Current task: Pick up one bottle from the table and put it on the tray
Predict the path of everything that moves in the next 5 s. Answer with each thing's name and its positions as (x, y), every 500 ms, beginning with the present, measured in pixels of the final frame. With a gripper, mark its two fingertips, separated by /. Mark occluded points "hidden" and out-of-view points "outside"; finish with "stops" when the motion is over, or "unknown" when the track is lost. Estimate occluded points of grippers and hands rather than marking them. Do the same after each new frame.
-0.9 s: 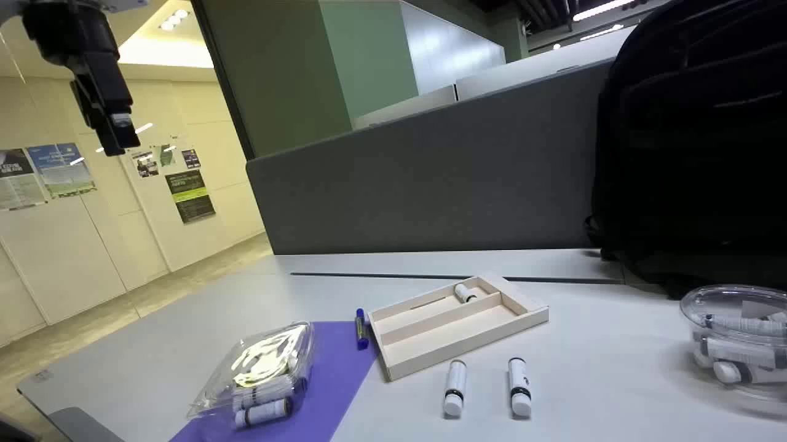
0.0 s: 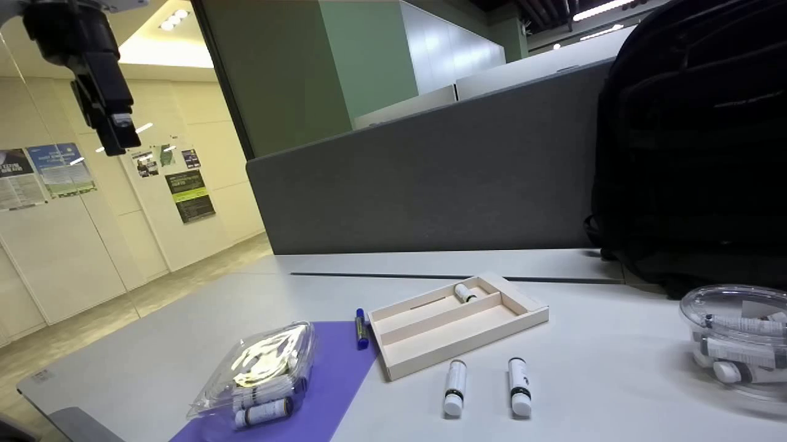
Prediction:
black robot gripper: (114, 153)/(129, 146) (149, 152)/(168, 137) (220, 154)/(245, 132) (256, 168)/(287, 151) (280, 187)/(319, 175) (310, 207)/(360, 201) (363, 245)/(422, 250) (375, 246)/(434, 249) (412, 286)/(472, 295) (415, 322)/(479, 334) (418, 359)/(486, 373)

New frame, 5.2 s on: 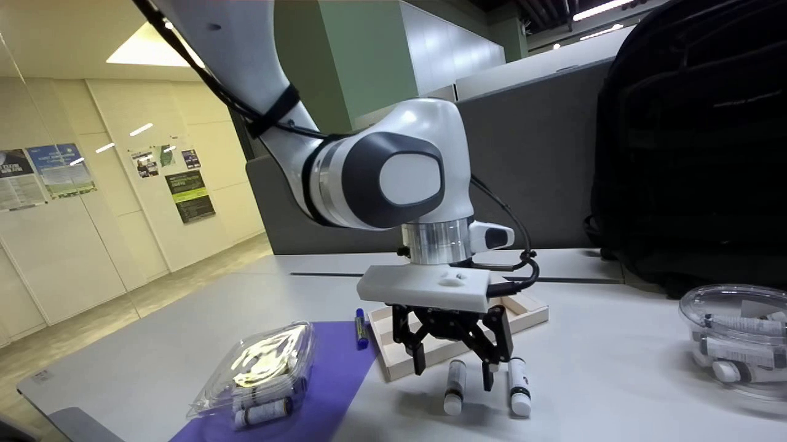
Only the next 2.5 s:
small white bottle: (455, 388) (455, 388) (455, 384) (426, 334) (424, 324) (431, 325)
black robot gripper: (419, 373)/(488, 389) (439, 384)/(481, 394) (445, 382)/(468, 388) (418, 335)/(436, 339) (418, 324)/(434, 328) (425, 323)/(440, 329)

